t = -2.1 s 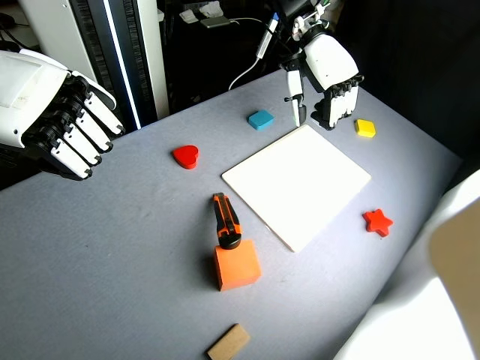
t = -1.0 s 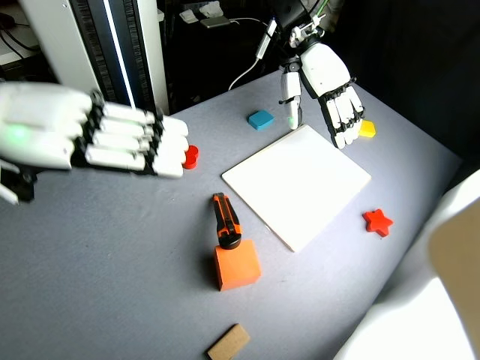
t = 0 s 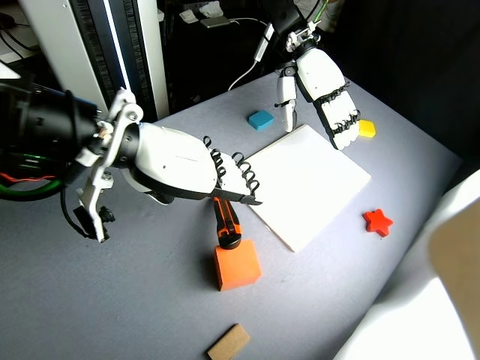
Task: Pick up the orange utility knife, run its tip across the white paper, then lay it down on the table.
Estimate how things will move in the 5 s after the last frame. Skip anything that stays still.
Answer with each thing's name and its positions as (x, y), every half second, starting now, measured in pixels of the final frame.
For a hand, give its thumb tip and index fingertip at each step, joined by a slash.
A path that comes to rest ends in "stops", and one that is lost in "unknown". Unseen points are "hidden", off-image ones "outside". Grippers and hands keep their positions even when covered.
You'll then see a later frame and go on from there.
orange and black utility knife: (227, 220) (227, 220) (227, 220) (228, 220) (228, 220) (232, 218) (227, 221) (239, 201) hidden hidden hidden
orange cube: (237, 265) (238, 265) (238, 265) (239, 265) (239, 265) (233, 267) (212, 280) stops
left robot hand: (203, 173)/(243, 166) (215, 186)/(257, 182) (228, 200)/(272, 198) (223, 210)/(265, 211) (222, 212)/(266, 211) (221, 213)/(251, 211) (219, 211)/(238, 211) (243, 189)/(262, 186) (296, 178)/(309, 174) (302, 177)/(315, 173) (304, 176)/(318, 172)
right robot hand: (289, 131)/(338, 148) (289, 133)/(339, 151) (290, 135)/(340, 153) (286, 136)/(335, 155) (286, 137)/(335, 155) (286, 136)/(335, 155) (285, 137)/(335, 156) (286, 137)/(335, 157) (288, 139)/(337, 157) (299, 140)/(348, 156) (301, 139)/(349, 156)

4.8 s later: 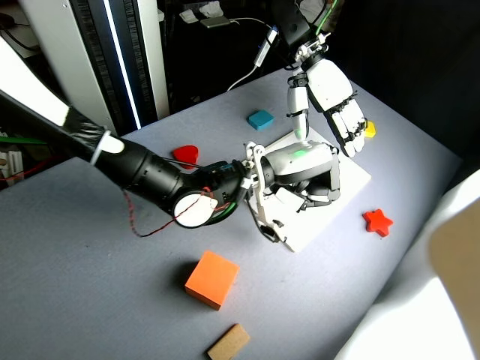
orange and black utility knife: hidden hidden hidden hidden hidden hidden hidden (218, 209) (223, 207) (229, 208) (235, 207)
left robot hand: (304, 176)/(317, 173) (305, 175)/(319, 172) (301, 175)/(315, 170) (300, 184)/(313, 178) (299, 190)/(315, 185) (276, 196)/(295, 194) (249, 197)/(267, 195) (223, 198)/(239, 195) (214, 195)/(239, 194) (215, 189)/(256, 193) (209, 179)/(251, 185)
right robot hand: (301, 139)/(349, 156) (301, 139)/(348, 157) (301, 139)/(348, 157) (301, 139)/(348, 157) (300, 139)/(348, 157) (299, 139)/(346, 157) (299, 139)/(346, 157) (299, 139)/(346, 157) (298, 140)/(346, 157) (297, 139)/(344, 157) (286, 138)/(331, 157)

